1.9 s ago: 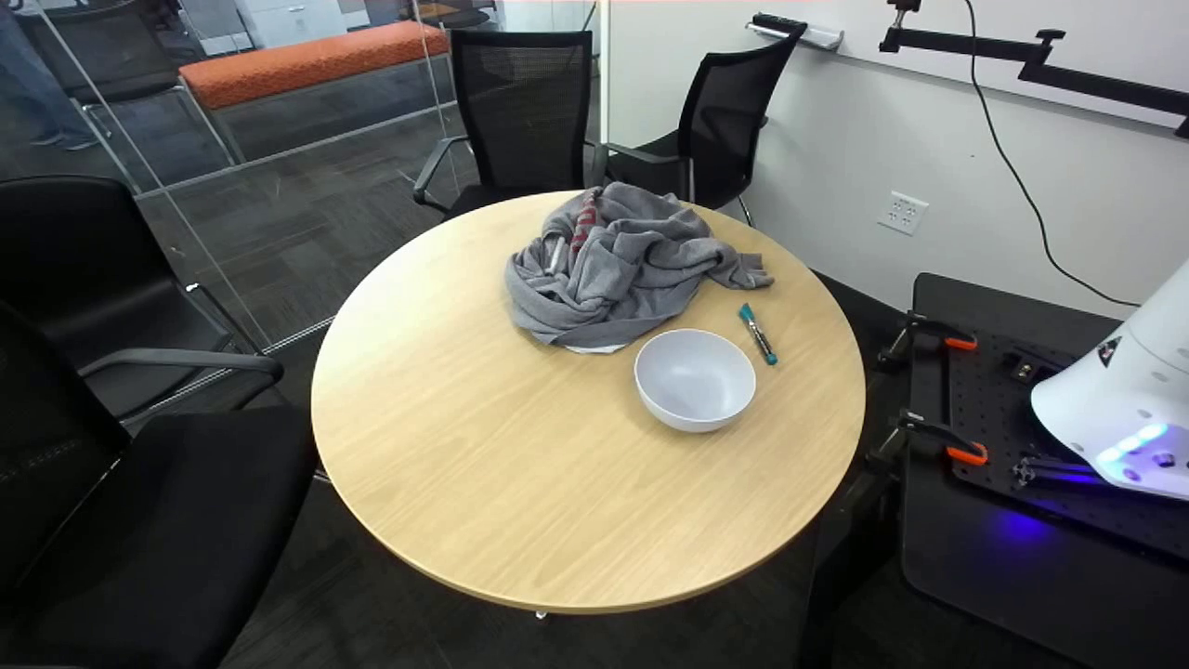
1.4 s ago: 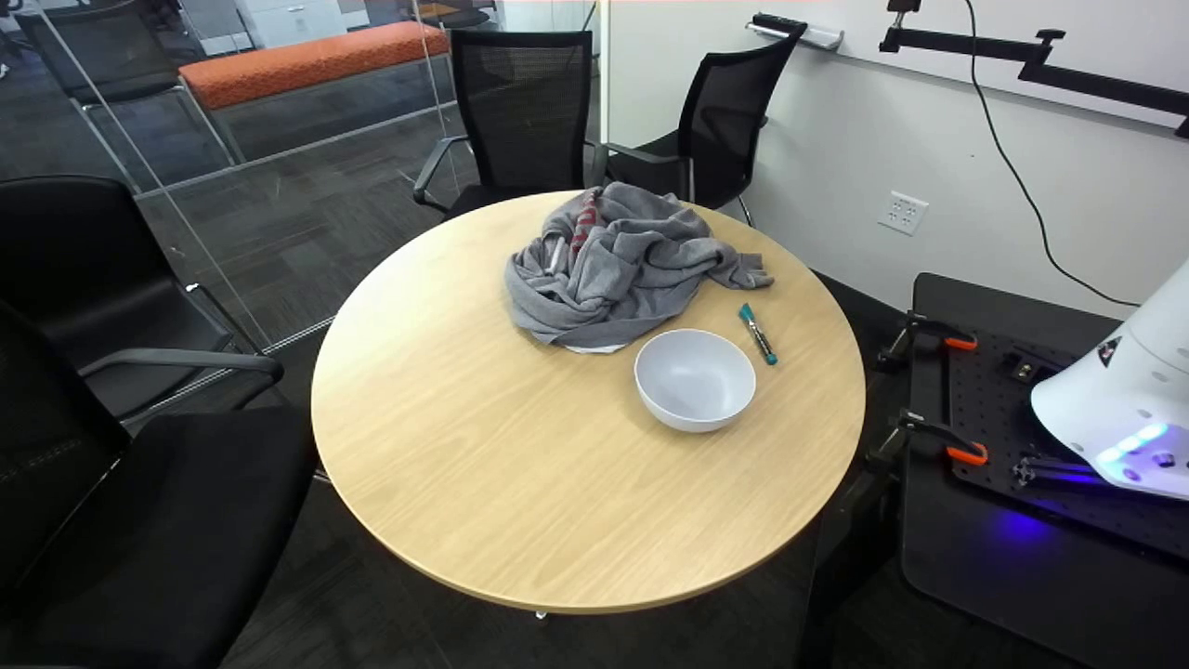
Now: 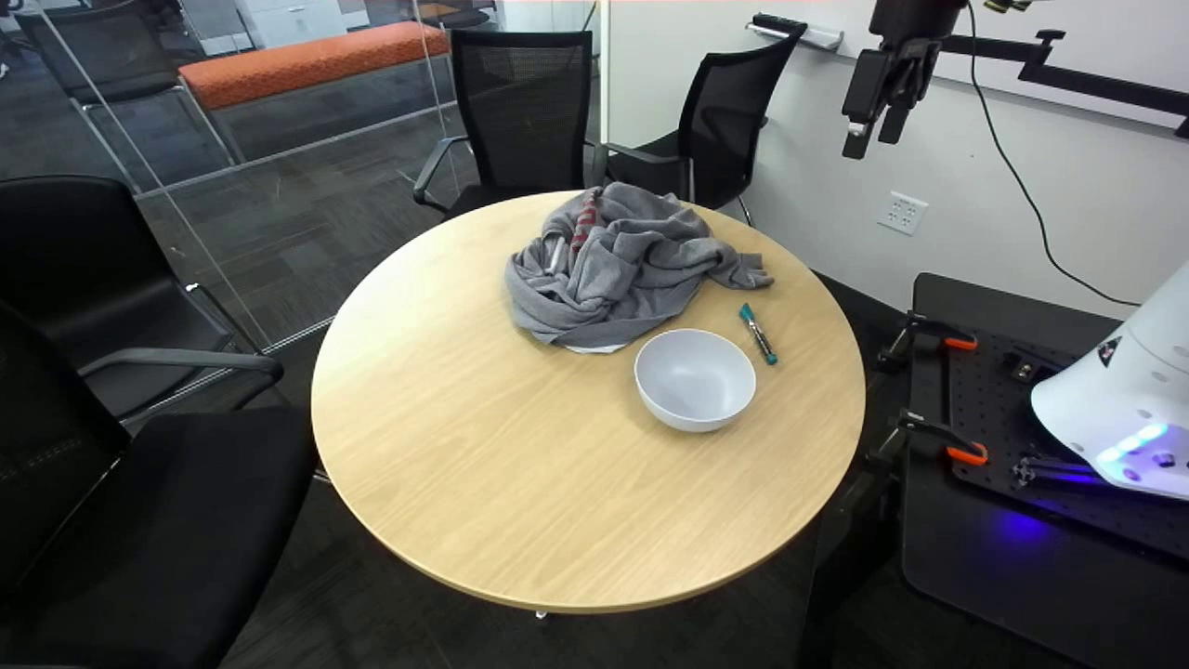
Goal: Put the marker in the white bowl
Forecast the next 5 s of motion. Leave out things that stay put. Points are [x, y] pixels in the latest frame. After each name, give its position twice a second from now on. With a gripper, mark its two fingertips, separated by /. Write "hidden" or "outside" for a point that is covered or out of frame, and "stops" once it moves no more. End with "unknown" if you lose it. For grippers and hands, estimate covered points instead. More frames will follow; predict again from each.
gripper: [883, 142]/[852, 156] [884, 155]/[850, 170] [882, 218]/[837, 232] [854, 241]/[807, 249] [840, 282]/[791, 291] [818, 297]/[768, 303] [803, 302]/[754, 308] [785, 306]/[736, 310] [779, 313]/[730, 316] [779, 318]/[731, 322] [774, 324]/[725, 328]

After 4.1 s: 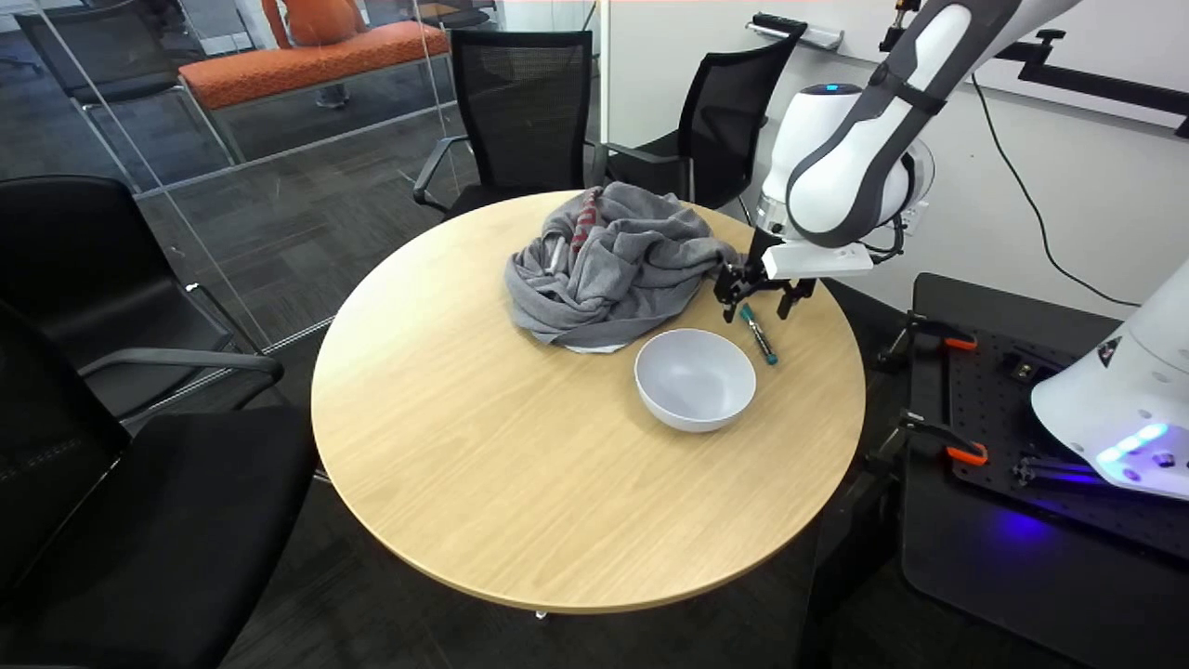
teal and black marker: [758, 334] [758, 334] [756, 335] [753, 336] [748, 320] [742, 299] [737, 278] [727, 284] [720, 299] [726, 332] [725, 354]
gripper: [780, 314]/[731, 318] [778, 320]/[730, 324] [772, 325]/[724, 329] [758, 331]/[729, 333] [746, 329]/[737, 330] [742, 307]/[733, 307] [739, 268]/[729, 269] [724, 262]/[715, 264] [718, 291]/[708, 294] [722, 322]/[713, 327] [721, 345]/[713, 350]

